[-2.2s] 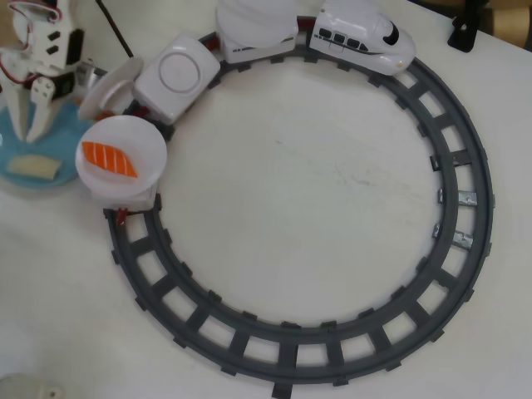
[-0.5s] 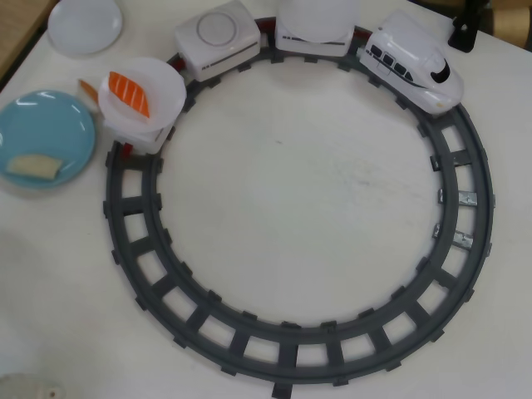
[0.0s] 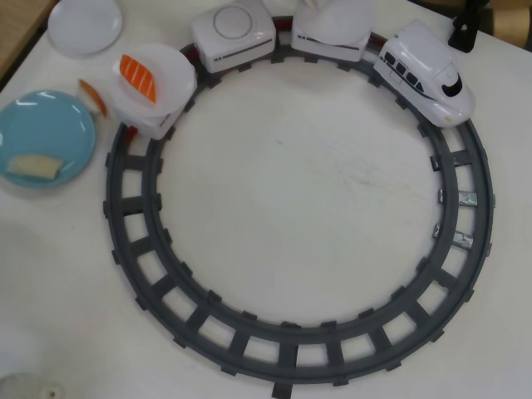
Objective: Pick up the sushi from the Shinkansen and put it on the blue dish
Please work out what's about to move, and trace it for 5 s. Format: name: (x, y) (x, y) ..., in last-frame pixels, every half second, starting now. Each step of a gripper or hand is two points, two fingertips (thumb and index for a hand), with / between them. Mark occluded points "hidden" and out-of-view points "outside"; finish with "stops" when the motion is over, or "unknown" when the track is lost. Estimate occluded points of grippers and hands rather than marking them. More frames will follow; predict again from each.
white sushi piece: (34, 166) (34, 166) (34, 166) (34, 166) (34, 166) (34, 166) (34, 166) (34, 166) (33, 158) (92, 131) (242, 97)
orange sushi with white stripes: (137, 78) (149, 65) (161, 51) (175, 38) (190, 27) (206, 19) (223, 12) (241, 6) (259, 3) (270, 3) hidden
white toy Shinkansen train: (286, 52) (300, 52) (314, 53) (327, 55) (340, 60) (354, 65) (367, 73) (380, 82) (392, 92) (402, 104) (410, 116)
small white plate: (85, 24) (85, 24) (85, 24) (85, 25) (85, 26) hidden hidden (354, 12) (370, 21) (380, 26) hidden
human hand: outside outside outside outside (55, 3)/(35, 30) outside outside (219, 40)/(215, 74) (40, 100)/(36, 137) (100, 121)/(95, 145) (250, 90)/(252, 115)

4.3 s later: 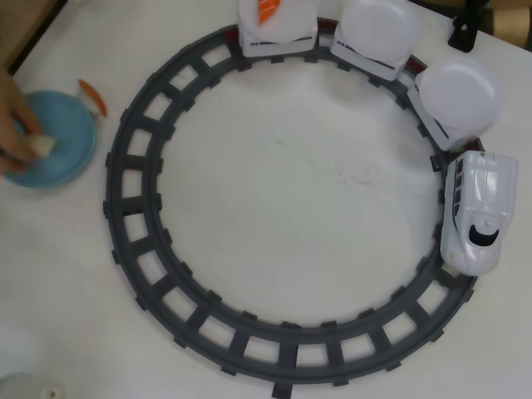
white sushi piece: (32, 145) (182, 111) (332, 77) (482, 43) (499, 146) (504, 182) (503, 202) (501, 221) (495, 240) (488, 259) (479, 277)
orange sushi with white stripes: (270, 3) hidden hidden hidden (344, 5) (359, 8) (377, 12) (394, 18) (409, 27) (424, 37) (439, 49)
orange sushi with brown stripes: (92, 99) hidden hidden hidden (449, 64) (458, 75) (468, 89) (478, 105) (484, 121) (490, 138) (495, 158)
white toy Shinkansen train: (398, 99) (407, 111) (415, 124) (424, 136) (431, 151) (436, 165) (438, 180) (440, 196) (440, 210) (439, 224) (435, 239)
small white plate: (380, 26) hidden hidden hidden (439, 70) (448, 80) (458, 94) (468, 109) (475, 125) (481, 141) (486, 159)
human hand: (40, 133)/(32, 157) (190, 102)/(190, 127) (340, 71)/(347, 97) (490, 40)/(504, 67) (487, 24)/(482, 46) outside outside outside outside outside outside

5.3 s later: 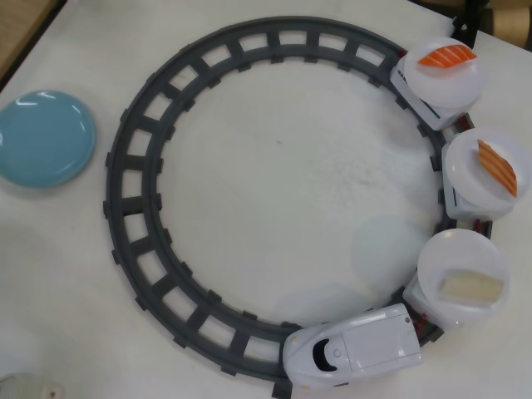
white sushi piece: (472, 288) (458, 303) (442, 317) (426, 331) (409, 342) (399, 348) hidden hidden hidden hidden (148, 118)
orange sushi with white stripes: (447, 57) (460, 71) (471, 86) (480, 102) (488, 120) (495, 138) (500, 157) (505, 176) (505, 190) (504, 210) (500, 230)
orange sushi with brown stripes: (497, 169) (498, 187) (496, 206) (493, 224) (487, 243) (479, 260) (471, 278) (460, 294) (450, 305) (435, 318) (417, 330)
white toy Shinkansen train: (432, 248) (426, 260) (418, 274) (408, 286) (397, 298) (384, 308) (371, 317) (357, 323) (345, 328) (329, 332) (312, 333)
small white plate: (488, 170) (489, 187) (488, 205) (485, 223) (480, 241) (473, 258) (465, 274) (455, 290) (445, 300) (430, 313) (413, 325)
left gripper: outside outside outside (314, 251)/(292, 294) (363, 302)/(352, 343) (370, 328)/(362, 368) (359, 339)/(353, 377) (351, 356)/(348, 377) (350, 352)/(347, 373) (261, 218)/(271, 238) (168, 126)/(168, 148)

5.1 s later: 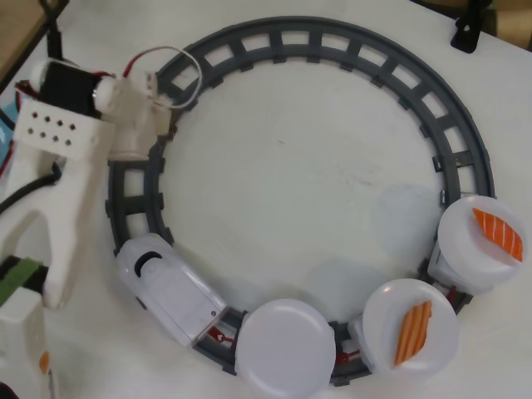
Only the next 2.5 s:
white sushi piece: (148, 118) (57, 129) (39, 150) stops
orange sushi with white stripes: (499, 234) (493, 253) (484, 271) (473, 288) (461, 304) (446, 319)
orange sushi with brown stripes: (413, 332) (393, 342) (373, 349) (351, 354) (329, 356) (306, 355)
white toy Shinkansen train: (308, 333) (293, 332) (277, 329) (262, 324) (247, 319) (233, 311)
small white plate: (410, 327) (391, 337) (372, 343) (352, 348) (330, 351) (309, 351)
left gripper: (150, 107)/(147, 130) (54, 119)/(61, 140) (36, 140)/(42, 160) (24, 128)/(37, 158) (4, 102)/(11, 133) outside

